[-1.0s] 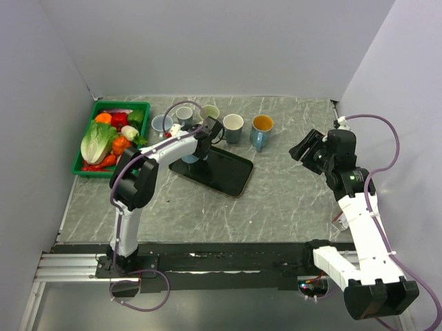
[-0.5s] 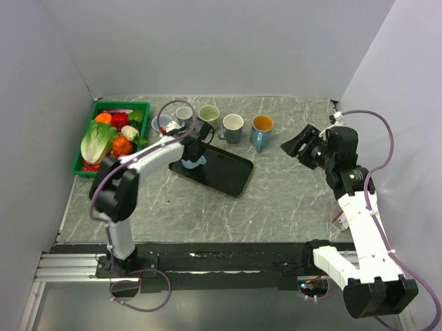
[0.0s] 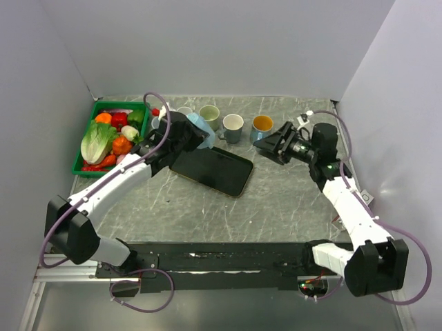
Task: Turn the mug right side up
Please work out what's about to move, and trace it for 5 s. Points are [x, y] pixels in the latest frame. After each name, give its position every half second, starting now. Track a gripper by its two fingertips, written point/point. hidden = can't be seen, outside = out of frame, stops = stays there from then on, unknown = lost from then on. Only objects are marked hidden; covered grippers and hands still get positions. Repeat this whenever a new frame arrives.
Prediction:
light blue mug with white interior: [200, 130] [213, 123] [214, 121] [215, 120] [213, 122] [209, 124] [210, 122] [217, 124] [255, 131] [273, 144] [272, 154]
robot's left gripper: [205, 136]/[207, 134] [221, 126]/[223, 125] [226, 118]/[227, 118] [224, 124]/[225, 123] [221, 126]/[222, 125] [218, 127]/[219, 126] [218, 124]/[219, 123] [218, 129]/[227, 120] [209, 131]/[227, 120] [212, 128]/[231, 120] [241, 156]/[257, 155]
robot's right gripper: [254, 143]/[259, 151] [230, 135]/[229, 148] [220, 127]/[225, 135] [216, 138]/[227, 136] [205, 140]/[217, 137] [210, 135]/[215, 135] [207, 136]/[211, 136] [218, 136]/[220, 136] [259, 136]/[260, 139] [282, 147]/[281, 150] [280, 158]/[279, 161]

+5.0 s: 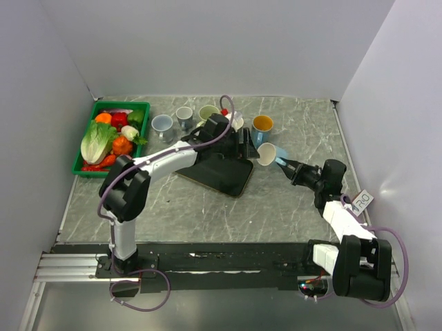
light blue mug with white interior: [272, 154] [270, 158] [269, 163] [267, 156] [259, 169] [254, 169] [265, 170] hidden hidden hidden [284, 140]
robot's left gripper: [242, 156]/[258, 155] [260, 159]/[264, 159] [258, 163]/[258, 163] [257, 156]/[258, 156] [249, 167]/[250, 167] [246, 166]/[247, 167] [236, 153]/[256, 159] [216, 136]/[239, 137] [212, 137]/[235, 137] stops
robot's right gripper: [280, 158]/[279, 161] [279, 161]/[278, 164] [280, 157]/[276, 168] [283, 158]/[291, 166] [266, 171]/[278, 166] [258, 182]/[265, 177] [269, 178]/[272, 177] [283, 161]/[286, 161] [283, 146]/[286, 146] [277, 147]/[282, 148] [271, 150]/[291, 156]

